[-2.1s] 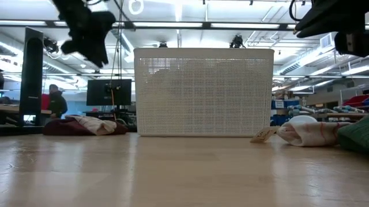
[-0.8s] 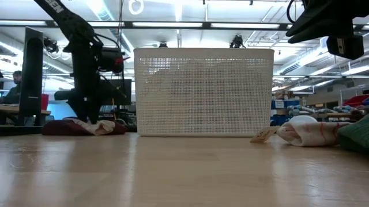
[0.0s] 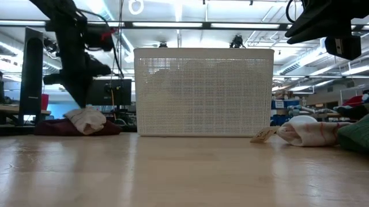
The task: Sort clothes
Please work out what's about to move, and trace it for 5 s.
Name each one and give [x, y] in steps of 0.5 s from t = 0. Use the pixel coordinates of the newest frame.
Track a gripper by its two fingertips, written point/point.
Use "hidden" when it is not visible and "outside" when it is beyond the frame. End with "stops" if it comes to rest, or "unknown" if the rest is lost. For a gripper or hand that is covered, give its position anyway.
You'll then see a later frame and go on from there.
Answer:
small beige sock: [86, 120] [104, 119] [107, 125] [107, 126] [104, 124] [99, 119] [106, 89] [113, 59] [119, 114] [121, 125] [121, 125]
maroon garment: [77, 127] [77, 127] [77, 127] [77, 127] [75, 125] [70, 122] [83, 108] [95, 94] [85, 119] [82, 124] [82, 124]
left gripper: [82, 108]/[84, 108] [96, 103]/[102, 102] [94, 104]/[105, 102] [89, 120]/[100, 119] [88, 122]/[95, 122] [90, 112]/[93, 112] [97, 83]/[100, 82] [104, 53]/[107, 52] [102, 54]/[108, 52] [103, 78]/[110, 75] [104, 105]/[111, 103]
right gripper: [287, 43]/[285, 35] [285, 43]/[283, 36] [281, 44]/[279, 37] [278, 45]/[276, 38] [277, 44]/[274, 38] [276, 41]/[274, 35] [277, 41]/[275, 34] [277, 40]/[276, 33] [277, 40]/[276, 33] [276, 41]/[274, 34] [271, 44]/[269, 38]

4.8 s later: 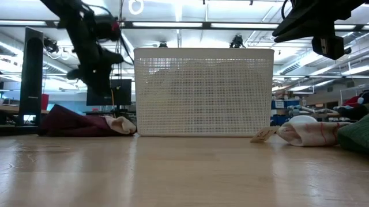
small beige sock: [121, 125] [121, 125] [121, 122] [125, 102] [130, 63] hidden hidden hidden hidden hidden hidden
left gripper: [101, 98]/[110, 95] [108, 116]/[114, 115] [106, 116]/[113, 116] [124, 92]/[126, 91] [137, 44]/[139, 42] [141, 40]/[144, 38] [145, 36]/[149, 34] [144, 39]/[148, 37] [124, 66]/[129, 64] [104, 94]/[110, 92] [87, 117]/[93, 116]
right gripper: [274, 41]/[272, 35] [266, 47]/[264, 41] [261, 54]/[258, 49] [259, 56]/[256, 52] [259, 55]/[257, 50] [260, 54]/[257, 49] [260, 52]/[257, 47] stops

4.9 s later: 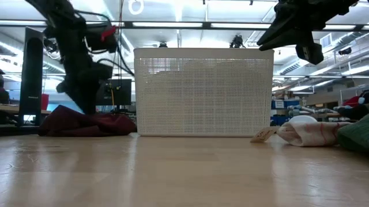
maroon garment: [85, 123] [84, 124] [89, 116] [105, 88] [130, 40] [169, 27] [167, 44] [160, 55] hidden hidden hidden
left gripper: [88, 116]/[94, 114] [84, 121]/[88, 120] [91, 104]/[94, 103] [108, 62]/[112, 61] [129, 6]/[132, 5] outside outside [158, 59]/[167, 59] [160, 73]/[168, 72] [163, 83]/[170, 82] [161, 95]/[167, 94]
right gripper: [259, 49]/[257, 44] [259, 49]/[257, 44] [259, 49]/[257, 44] [259, 50]/[257, 45] [261, 53]/[258, 48] [259, 55]/[256, 50] [256, 58]/[252, 53] [253, 60]/[250, 55] stops

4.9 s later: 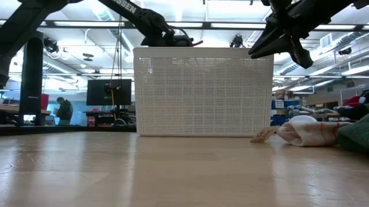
cream sock with red stripes: [311, 134] [311, 134] [311, 134] [311, 134] [311, 134] [311, 134] [311, 134] [311, 134] [311, 134] [312, 134] [308, 127]
left gripper: [161, 95]/[167, 94] outside outside outside outside [88, 44]/[92, 42] [97, 48]/[99, 43] [106, 52]/[106, 44] [108, 49]/[106, 40] [102, 40]/[98, 29] [102, 37]/[98, 26]
right gripper: [251, 58]/[248, 53] [256, 54]/[253, 49] [260, 51]/[258, 46] [275, 51]/[272, 46] [296, 52]/[293, 49] [317, 54]/[314, 52] [320, 60]/[316, 58] [323, 65]/[319, 63] [319, 85]/[314, 82] [307, 122]/[303, 119] [301, 125]/[297, 122]

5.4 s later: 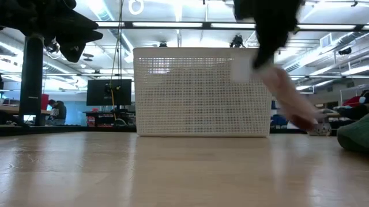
cream sock with red stripes: [284, 94] [217, 14] [217, 22] hidden hidden hidden hidden hidden hidden hidden hidden
green knit garment: [356, 135] [356, 135] [356, 135] [356, 135] [356, 135] [356, 135] [356, 135] [357, 133] [357, 131] [346, 120] [313, 97]
right gripper: [257, 69]/[254, 67] outside [219, 33]/[217, 32] [229, 65]/[224, 64] [232, 44]/[225, 42] [255, 14]/[252, 12] outside outside outside outside [355, 86]/[349, 84]

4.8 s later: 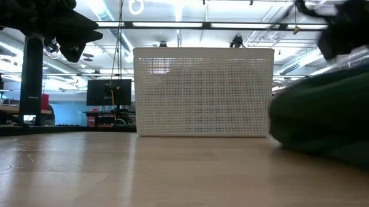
green knit garment: [327, 116] [292, 68] [254, 58] [216, 49] [178, 39] hidden hidden hidden hidden hidden hidden
left gripper: [102, 37]/[98, 26] [102, 37]/[98, 26] [102, 36]/[98, 25] [102, 36]/[98, 25] [103, 36]/[99, 25] [106, 41]/[102, 31] [109, 45]/[105, 37] [110, 50]/[106, 43] [99, 52]/[95, 44] stops
right gripper: [355, 86]/[349, 84] outside outside outside [193, 38]/[190, 36] [193, 54]/[189, 52] [193, 70]/[189, 68] [195, 85]/[191, 83] [208, 86]/[199, 85] [207, 78]/[197, 73] [211, 49]/[203, 42]

